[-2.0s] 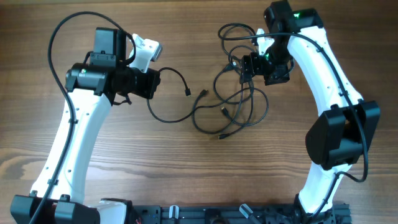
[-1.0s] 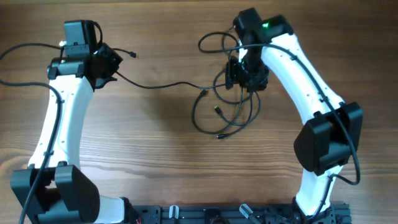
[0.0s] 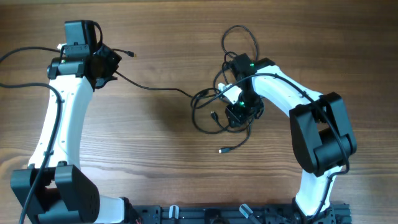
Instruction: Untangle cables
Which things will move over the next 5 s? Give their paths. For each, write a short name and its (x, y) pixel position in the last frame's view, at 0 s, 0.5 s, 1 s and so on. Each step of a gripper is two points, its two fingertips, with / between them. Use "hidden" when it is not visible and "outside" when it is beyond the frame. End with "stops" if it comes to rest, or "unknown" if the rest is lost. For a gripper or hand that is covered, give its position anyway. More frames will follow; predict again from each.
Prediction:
black cable with small plugs: (200, 98) (200, 98) (199, 97) (188, 87) (185, 85) (192, 80) (173, 71) (185, 86) (192, 101) (192, 91) (194, 84)
robot's left gripper: (111, 65)/(111, 65) (111, 65)/(111, 65) (111, 61)/(111, 61) (97, 37)/(97, 37) (101, 39)/(101, 39) (121, 26)/(121, 26) (95, 8)/(95, 8) (102, 43)/(102, 43) (124, 45)/(124, 45) (147, 54)/(147, 54) (163, 59)/(163, 59)
robot's right gripper: (232, 127)/(240, 121) (235, 139)/(241, 133) (236, 130)/(237, 130) (243, 89)/(255, 88) (229, 102)/(238, 100) (224, 99)/(231, 96) (229, 115)/(229, 115) (252, 126)/(252, 126) (255, 149)/(255, 149) (203, 83)/(204, 83) (180, 82)/(183, 80)

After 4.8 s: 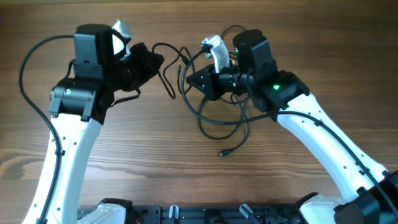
black cable with small plugs: (193, 84) (196, 84) (196, 83) (207, 77) (218, 72) (272, 72) (354, 76) (386, 82) (379, 90) (380, 93) (381, 93)
robot's left gripper: (162, 58)/(162, 58) (164, 59)/(164, 59) (168, 60)/(168, 60) (167, 62)/(170, 58) (135, 66)/(147, 54) (127, 78)/(143, 66) (127, 78)/(143, 66) (127, 78)/(143, 66) (128, 78)/(144, 66) (128, 78)/(144, 66) (129, 70)/(147, 62)
robot's right gripper: (188, 79)/(188, 79) (176, 87)/(179, 82) (167, 91)/(171, 85) (168, 85)/(168, 85) (189, 70)/(190, 70) (271, 44)/(271, 44) (387, 39)/(388, 39) (390, 67)/(390, 68) (373, 61)/(391, 86) (361, 80)/(383, 103) (341, 47)/(367, 61)

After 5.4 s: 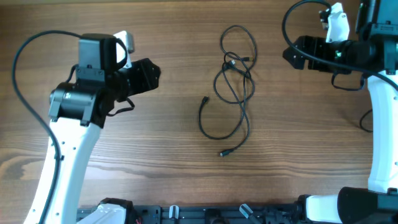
black cable with gold plug: (238, 96) (238, 96) (238, 96) (238, 96) (232, 88) (205, 62) (188, 75) (180, 80) (175, 79) (181, 77) (190, 73)
black cable with silver plug: (230, 87) (230, 87) (230, 87) (230, 87) (225, 84) (203, 74) (200, 89) (191, 96) (193, 89) (214, 86) (239, 84)
robot's left gripper: (143, 75)/(160, 71) (189, 78)/(205, 76) (227, 88)/(240, 85) (229, 86)/(242, 84) (234, 80)/(234, 80) (202, 35)/(202, 35) (195, 54)/(195, 54) (180, 58)/(180, 58) (176, 60)/(176, 60) (138, 63)/(138, 63) (136, 69)/(136, 69)
robot's right gripper: (285, 55)/(311, 58) (283, 58)/(310, 63) (283, 58)/(309, 63) (282, 62)/(308, 68) (284, 62)/(310, 68) (283, 59)/(310, 64) (246, 63)/(265, 57) (200, 60)/(216, 47) (203, 51)/(203, 51) (252, 35)/(252, 35) (279, 50)/(280, 50)

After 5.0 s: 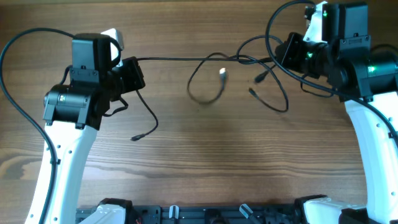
black cable with gold plug: (190, 73) (185, 86) (180, 95) (180, 96) (182, 96) (185, 96) (187, 95) (187, 95) (185, 94) (202, 77) (220, 109)
black cable with silver plug: (239, 84) (234, 88) (233, 90) (233, 96) (233, 96) (233, 96) (234, 96) (234, 96) (233, 92) (234, 85) (234, 91)
robot's left gripper: (136, 69)/(136, 69) (157, 68)/(175, 70) (206, 67)/(219, 79) (227, 73)/(234, 85) (239, 77)/(243, 84) (235, 74)/(238, 79) (239, 77)/(243, 83) (239, 77)/(242, 80) (239, 75)/(239, 75) (193, 49)/(193, 49) (138, 46)/(138, 46)
robot's right gripper: (279, 50)/(280, 50) (264, 54)/(264, 54) (238, 60)/(238, 60) (236, 61)/(236, 61) (236, 61)/(236, 61) (242, 59)/(242, 59) (242, 60)/(243, 60) (242, 60)/(243, 60) (249, 58)/(249, 58) (251, 63)/(252, 63) (244, 66)/(248, 66)

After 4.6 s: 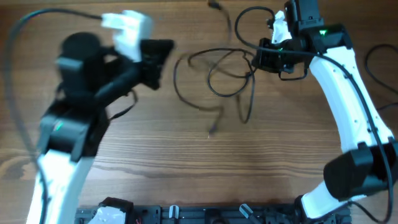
black cable with gold plug: (206, 73) (224, 118) (236, 79) (251, 62) (245, 65) (236, 66) (236, 68) (236, 70) (236, 71) (235, 71) (159, 49)
black cable with silver plug: (235, 84) (233, 93) (237, 102) (237, 110) (225, 112) (221, 116) (224, 116) (225, 113) (225, 113) (224, 112) (199, 66)
robot's left gripper: (171, 42)/(171, 42) (139, 47)/(139, 47) (140, 47)/(140, 47) (142, 48)/(144, 48) (145, 51)/(149, 51) (143, 53)/(153, 53) (168, 87)/(184, 91) (181, 85)/(193, 91) (193, 86)/(203, 94) (200, 96)/(200, 96) (134, 43)/(134, 43)
robot's right gripper: (254, 63)/(255, 64) (236, 68)/(239, 68) (246, 34)/(246, 34) (284, 9)/(285, 9) (227, 20)/(228, 20) (257, 9)/(257, 8) (241, 20)/(241, 20) (242, 27)/(242, 27) (242, 31)/(242, 31) (242, 32)/(243, 32) (252, 36)/(252, 36)

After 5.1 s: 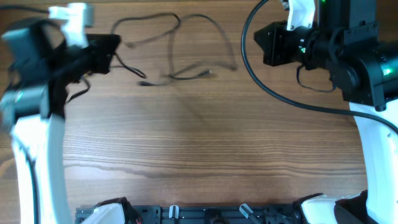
black cable with gold plug: (140, 44) (116, 47) (111, 44) (111, 36) (116, 29) (118, 26) (119, 28) (94, 49) (87, 90) (109, 89) (115, 89)
black cable with silver plug: (193, 55) (167, 67) (162, 70) (159, 70) (153, 71) (148, 74) (142, 84) (156, 88) (182, 80) (188, 82) (191, 85)
robot's left gripper: (115, 38)/(115, 38) (79, 40)/(79, 40) (80, 37)/(80, 37) (75, 21)/(74, 20) outside outside outside (43, 12)/(43, 11) (62, 52)/(62, 52) (100, 60)/(100, 60) (107, 61)/(107, 60)
robot's right gripper: (259, 37)/(259, 37) (273, 35)/(274, 35) (180, 42)/(199, 38) (150, 54)/(165, 51) (142, 57)/(154, 55) (130, 67)/(140, 65) (131, 79)/(134, 78) (163, 95)/(163, 95) (209, 60)/(209, 60) (220, 73)/(220, 73) (210, 77)/(229, 84)

